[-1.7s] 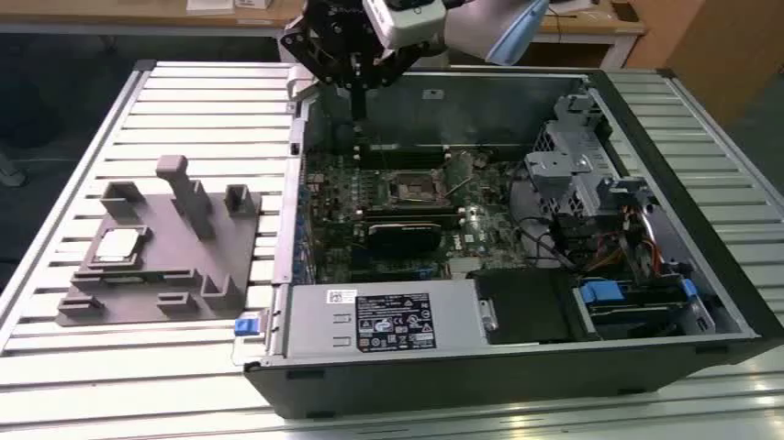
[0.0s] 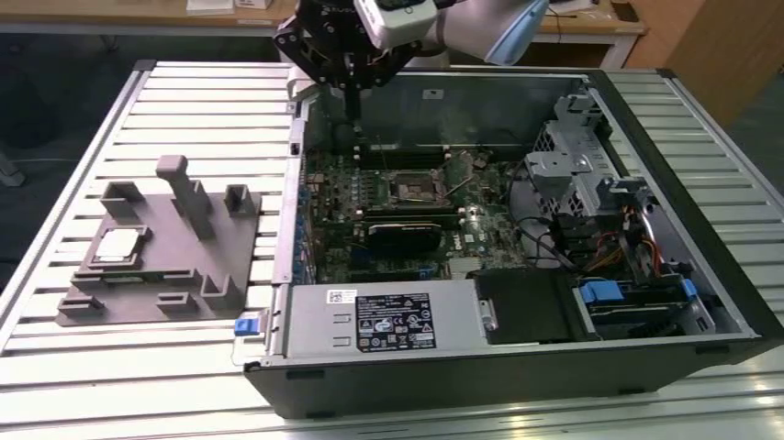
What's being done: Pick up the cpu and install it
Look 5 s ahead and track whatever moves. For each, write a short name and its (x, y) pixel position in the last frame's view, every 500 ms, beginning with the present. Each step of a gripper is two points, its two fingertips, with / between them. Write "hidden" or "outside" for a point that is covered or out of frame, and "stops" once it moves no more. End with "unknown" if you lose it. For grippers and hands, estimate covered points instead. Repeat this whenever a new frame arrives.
gripper: (355, 127)/(355, 127) (352, 127)/(352, 127) (350, 127)/(350, 127) (348, 127)/(347, 127) (346, 127)/(346, 127) (344, 127)/(344, 127) (343, 127)/(342, 127) (341, 127)/(340, 127) stops

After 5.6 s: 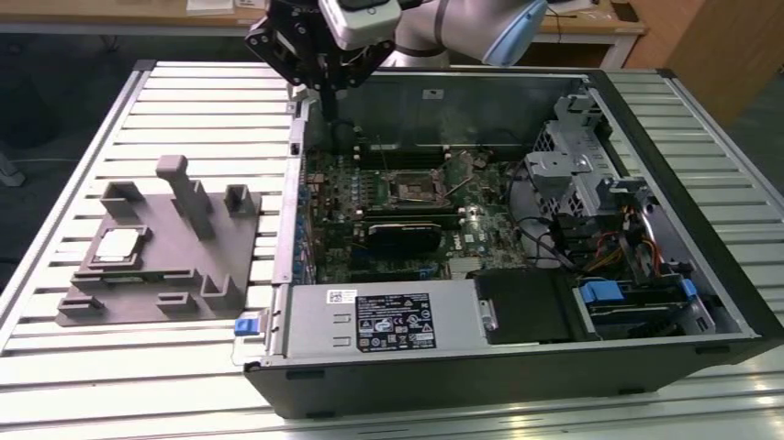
gripper: (333, 128)/(333, 127) (332, 128)/(331, 128) (330, 128)/(329, 128) (328, 128)/(327, 128) (326, 128)/(326, 128) (324, 128)/(324, 128) (322, 128)/(322, 128) (320, 128)/(320, 128) stops

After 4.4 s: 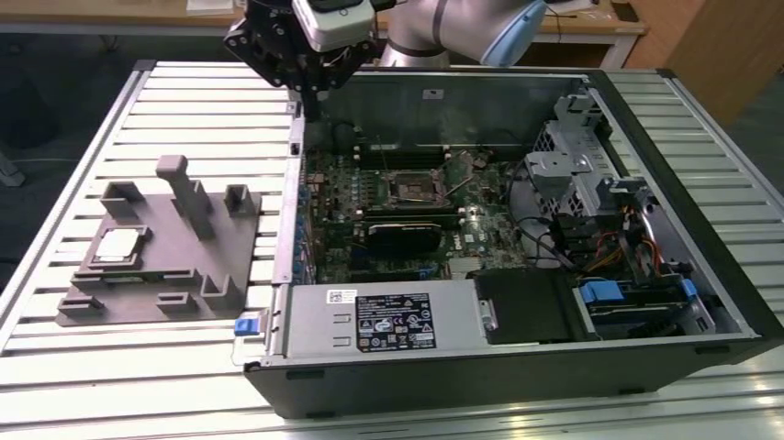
gripper: (317, 129)/(317, 129) (315, 129)/(314, 129) (313, 129)/(312, 129) (310, 129)/(309, 129) (307, 129)/(307, 129) (304, 129)/(304, 129) (301, 130)/(301, 130) (298, 130)/(297, 130) (292, 130)/(291, 130) (286, 130)/(286, 130) (282, 131)/(282, 131)

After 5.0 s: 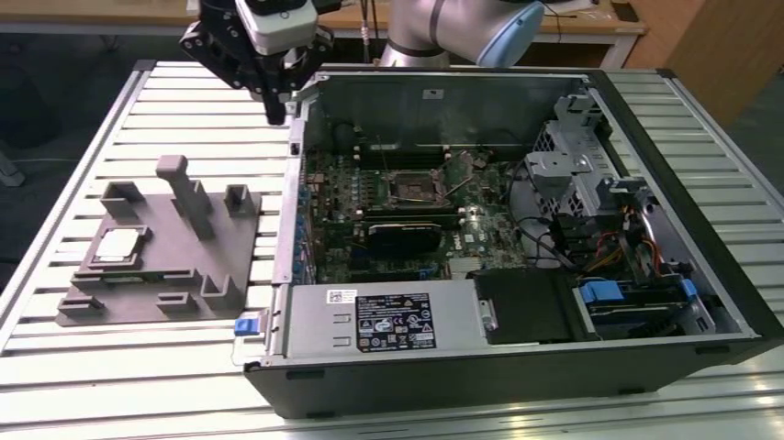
gripper: (282, 131)/(282, 131) (279, 131)/(278, 131) (275, 131)/(275, 131) (271, 132)/(271, 132) (267, 132)/(266, 132) (262, 132)/(261, 132) (252, 133)/(252, 133) (238, 133)/(238, 133) (224, 134)/(223, 134) (210, 134)/(209, 134) (196, 135)/(195, 135)

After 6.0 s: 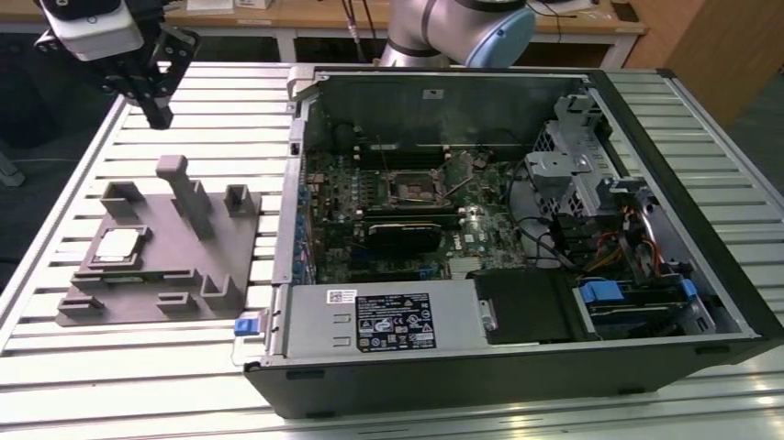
gripper: (171, 135)/(170, 135) (158, 136)/(158, 136) (146, 137)/(145, 137) (130, 137)/(130, 137) (114, 137)/(114, 137) (99, 138)/(98, 138) (84, 138)/(84, 138) (70, 139)/(70, 139) (59, 139)/(58, 139) (51, 140)/(50, 140) (49, 141)/(49, 141)

